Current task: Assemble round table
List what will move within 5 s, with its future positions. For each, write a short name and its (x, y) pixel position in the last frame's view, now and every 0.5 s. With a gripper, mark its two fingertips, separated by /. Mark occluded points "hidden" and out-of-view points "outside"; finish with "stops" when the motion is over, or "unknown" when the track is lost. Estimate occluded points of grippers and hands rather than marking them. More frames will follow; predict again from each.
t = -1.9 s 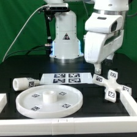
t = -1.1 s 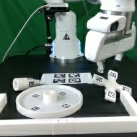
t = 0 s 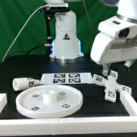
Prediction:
white cross-shaped table base: (112, 85) (112, 85) (112, 85) (112, 85) (112, 85) (112, 85) (112, 85) (111, 86) (113, 86) (114, 85) (111, 82)
gripper: (108, 74)/(123, 71) (108, 74)/(124, 71) (108, 79)/(124, 78) (106, 84)/(119, 79) (106, 84)/(119, 79) (107, 82)/(120, 79) (107, 86)/(120, 82) (107, 88)/(120, 84) (106, 89)/(119, 85) (106, 89)/(119, 85) (108, 87)/(116, 84)

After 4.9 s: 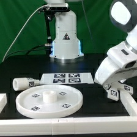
white cross-shaped table base: (114, 85) (102, 72) (99, 72) (96, 74) stops
gripper: (108, 88)/(117, 85) (96, 75)/(105, 72) (96, 75)/(105, 72) (91, 77)/(100, 75) (90, 77)/(102, 75) (87, 72)/(100, 69) (87, 70)/(99, 66) (84, 68)/(100, 66) (83, 69)/(100, 67) (77, 74)/(96, 72) (69, 77)/(89, 74)

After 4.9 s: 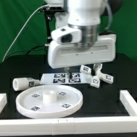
white round tabletop: (49, 101) (49, 101) (49, 101) (49, 101) (49, 101) (56, 102) (67, 104) (78, 106) (88, 107) (90, 107) (90, 107)
gripper: (71, 78)/(91, 75) (60, 70)/(80, 68) (40, 85)/(62, 82) (37, 98)/(58, 96) (40, 99)/(60, 96) (44, 98)/(57, 96) (63, 103)/(76, 101) (67, 104)/(81, 102) (81, 105)/(94, 103) (82, 105)/(96, 103) (73, 95)/(96, 92)

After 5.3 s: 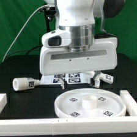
gripper: (67, 87)/(90, 85) (57, 86)/(81, 86) (52, 84)/(73, 86) (33, 77)/(48, 80) (27, 77)/(40, 81) (15, 70)/(27, 73) (15, 70)/(27, 73) (13, 74)/(24, 77) (14, 81)/(24, 86) (16, 81)/(25, 86) (17, 81)/(25, 86)

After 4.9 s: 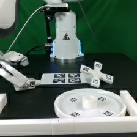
white cylindrical table leg: (27, 84) (27, 84) (27, 84) (31, 80) (35, 77) (44, 75) (60, 74) (81, 74) (87, 72) (85, 70) (90, 79)
gripper: (16, 81)/(25, 86) (15, 80)/(22, 86) (16, 81)/(23, 86) (17, 82)/(21, 85) (28, 70)/(35, 72) (33, 71)/(41, 72) (54, 67)/(67, 68) (75, 64)/(90, 65) (82, 65)/(97, 66) (77, 60)/(93, 60) (84, 70)/(99, 71)

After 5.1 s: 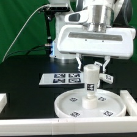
white cylindrical table leg: (91, 81) (94, 81) (90, 82) (91, 85) (93, 85) (93, 85) (94, 85) (93, 85) (93, 85) (92, 85) (90, 85)
gripper: (85, 71)/(100, 72) (87, 71)/(102, 72) (83, 72)/(98, 74) (84, 75)/(99, 77) (80, 75)/(102, 78) (78, 71)/(103, 72) (81, 70)/(106, 72) (78, 72)/(102, 74) (82, 73)/(106, 75) (78, 77)/(101, 80) (83, 78)/(96, 80)

